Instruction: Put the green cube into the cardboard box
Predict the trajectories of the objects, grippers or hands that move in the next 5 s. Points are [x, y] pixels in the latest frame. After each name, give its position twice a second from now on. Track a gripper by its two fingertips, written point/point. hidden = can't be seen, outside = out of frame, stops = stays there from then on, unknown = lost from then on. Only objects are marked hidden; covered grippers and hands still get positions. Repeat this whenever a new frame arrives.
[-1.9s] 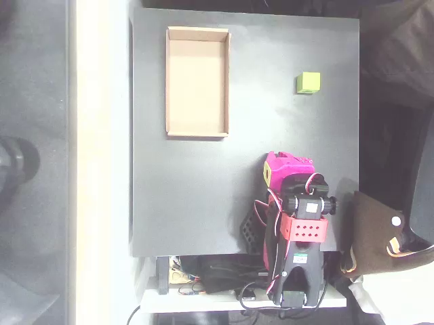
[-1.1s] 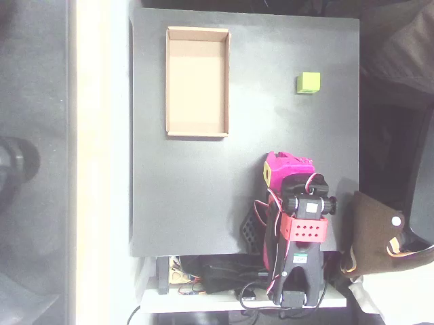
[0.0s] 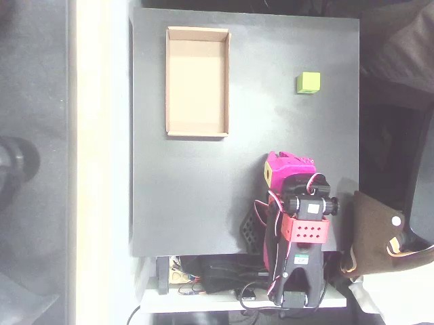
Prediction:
gripper: [274, 155]/[277, 155] [288, 134]/[291, 135] [311, 83]/[315, 83] [325, 34]/[328, 35] [335, 38]/[338, 39] [333, 49]/[342, 52] [326, 58]/[361, 69] [314, 62]/[349, 71] [298, 80]/[332, 87] [290, 83]/[323, 88] [287, 88]/[320, 93]

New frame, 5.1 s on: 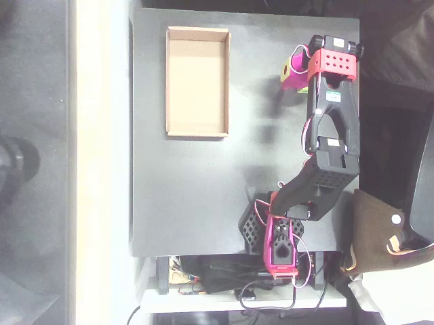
green cube: [309, 83] [309, 83] [307, 84] [301, 89] [305, 83] [316, 70] [326, 57] [303, 41] [247, 45] hidden hidden
gripper: [287, 88]/[320, 93] [288, 82]/[320, 87] [288, 78]/[320, 84] [291, 79]/[304, 82] [290, 90]/[302, 93] [300, 73]/[314, 76] [323, 48]/[339, 51] [293, 29]/[312, 28] [215, 48]/[233, 40] [193, 72]/[207, 64] [193, 89]/[205, 81]

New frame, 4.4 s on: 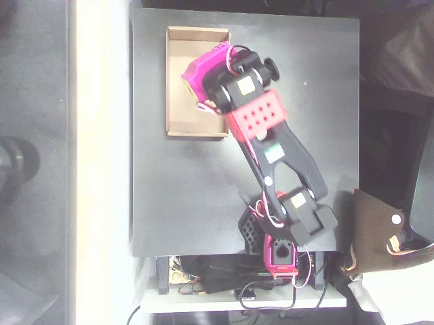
gripper: [193, 68]/[207, 60] [194, 91]/[206, 83] [190, 86]/[203, 79] [190, 86]/[203, 79] [191, 86]/[219, 69] [190, 78]/[220, 61] [190, 49]/[231, 25] [249, 41]/[304, 20] [339, 27]/[393, 30] [316, 78]/[323, 78] [289, 123]/[290, 123]

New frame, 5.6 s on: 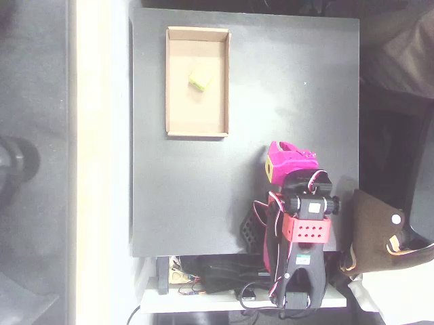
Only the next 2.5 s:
gripper: [276, 145]/[277, 145] [271, 150]/[272, 150] [269, 154]/[270, 154] stops

